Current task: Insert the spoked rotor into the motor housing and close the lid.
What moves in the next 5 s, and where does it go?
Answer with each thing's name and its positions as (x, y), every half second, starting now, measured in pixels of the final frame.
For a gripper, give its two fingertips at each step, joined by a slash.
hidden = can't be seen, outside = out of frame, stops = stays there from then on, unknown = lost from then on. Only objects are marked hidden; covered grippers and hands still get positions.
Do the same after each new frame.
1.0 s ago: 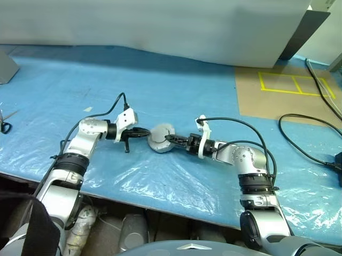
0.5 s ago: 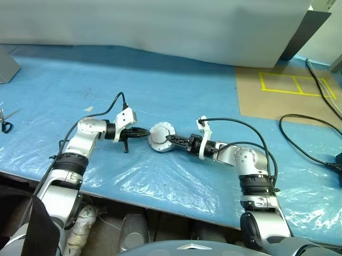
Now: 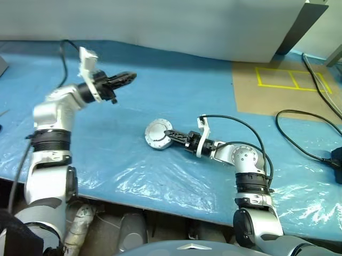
round silver motor housing with lid: (159, 134) (162, 130) (163, 118) (164, 116) (163, 117) (161, 118) (160, 118) (168, 117) (126, 97) (116, 105) (110, 111)
left gripper: (137, 75)/(133, 74) (125, 125)/(122, 127) (141, 129)/(139, 133) (144, 127)/(140, 133) (160, 118)/(155, 126) (169, 110)/(163, 119) (165, 111)/(161, 118) (170, 109)/(167, 117) (127, 89)/(128, 97) (120, 97)/(120, 104) (105, 100)/(106, 108)
right gripper: (164, 132)/(166, 137) (167, 127)/(169, 132) (170, 114)/(171, 121) (171, 111)/(172, 119) (170, 112)/(171, 120) (168, 113)/(170, 121) (167, 113)/(168, 121) (170, 105)/(175, 116) (170, 105)/(175, 116) (167, 108)/(172, 114) (165, 110)/(170, 116)

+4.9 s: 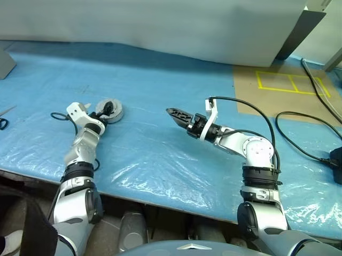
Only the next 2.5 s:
left gripper: (111, 101)/(111, 109) (84, 97)/(85, 106) (170, 98)/(155, 91) (170, 111)/(156, 102) (169, 119)/(156, 109) (167, 118)/(154, 110)
right gripper: (166, 110)/(170, 115) (165, 112)/(168, 117) (183, 112)/(197, 108) (189, 114)/(206, 110) (191, 114)/(209, 111) (189, 116)/(206, 113)

